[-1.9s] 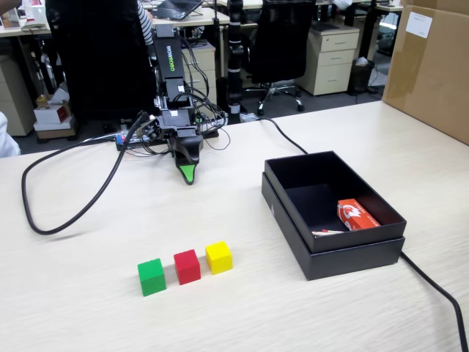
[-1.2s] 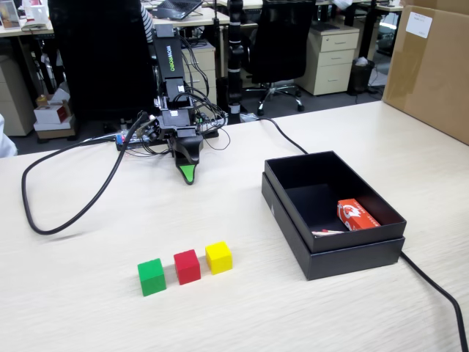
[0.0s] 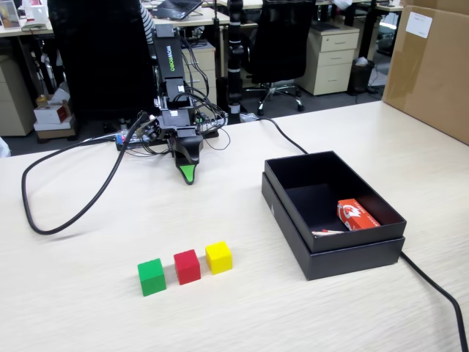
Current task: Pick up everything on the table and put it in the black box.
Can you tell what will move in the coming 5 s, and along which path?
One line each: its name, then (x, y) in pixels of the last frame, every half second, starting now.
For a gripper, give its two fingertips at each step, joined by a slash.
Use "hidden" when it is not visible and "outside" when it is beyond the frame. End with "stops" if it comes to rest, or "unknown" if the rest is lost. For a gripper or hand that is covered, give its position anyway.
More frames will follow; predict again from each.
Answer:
green cube: (152, 277) (152, 277) (152, 277) (152, 277) (152, 277) (152, 277) (152, 277) (152, 277) (152, 277) (150, 271) (143, 261)
black robot gripper: (190, 183)/(196, 162) (190, 183)/(196, 162) (190, 183)/(196, 162) (190, 183)/(196, 162) (191, 183)/(197, 163) (189, 159)/(196, 154) (163, 171)/(162, 176) (140, 219)/(136, 229) (147, 254)/(143, 269) (153, 266)/(152, 280) (148, 260)/(149, 273)

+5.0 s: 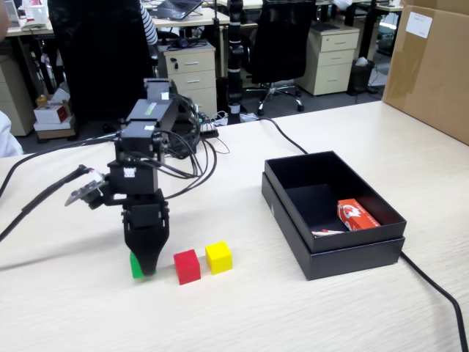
green cube: (143, 261) (236, 163) (296, 161) (310, 196) (309, 202) stops
red cube: (187, 267) (187, 267) (187, 267) (187, 267) (187, 267) (187, 267) (187, 267) (187, 267) (187, 267) (193, 234) (204, 178)
black robot gripper: (148, 260)/(149, 273) (234, 163)/(248, 170) (290, 159)/(308, 165) (302, 188)/(325, 194) (267, 195)/(285, 200) (210, 199)/(214, 205) (166, 208)/(160, 214) (174, 231)/(172, 241) (183, 254)/(184, 267) (192, 232)/(196, 246) (203, 180)/(207, 193)

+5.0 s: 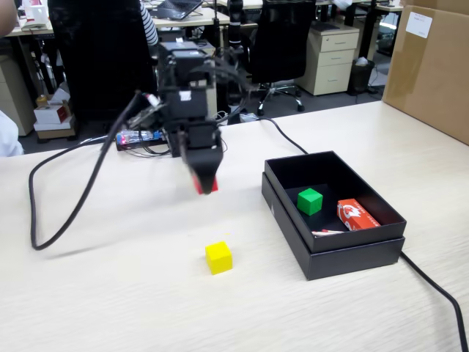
red cube: (204, 178) (254, 179) (304, 180) (309, 186) (310, 188) stops
yellow cube: (218, 257) (218, 257) (218, 257) (218, 257) (218, 257) (218, 257) (218, 257) (218, 257) (230, 210) (251, 191) (275, 182)
black robot gripper: (203, 180)/(207, 193) (250, 178)/(261, 189) (297, 175)/(314, 186) (299, 178)/(322, 184) (251, 176)/(267, 180) (203, 183)/(213, 187) (209, 232)/(219, 246) (214, 252)/(221, 266) (226, 210)/(234, 223) (246, 190)/(257, 203) (269, 179)/(282, 191)

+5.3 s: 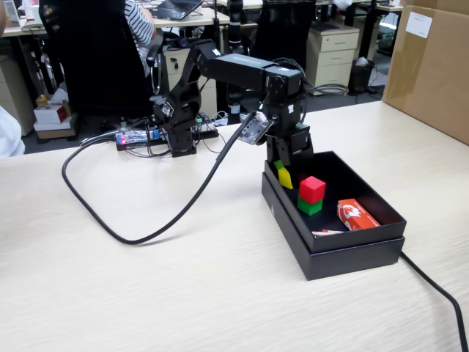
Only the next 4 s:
red cube: (312, 190) (328, 213) stops
yellow cube: (289, 177) (295, 194) stops
black robot gripper: (282, 172)/(297, 184) (282, 172)/(312, 175) (239, 174)/(257, 172) (196, 176)/(202, 169) (187, 183)/(192, 167) (187, 184)/(194, 163) stops

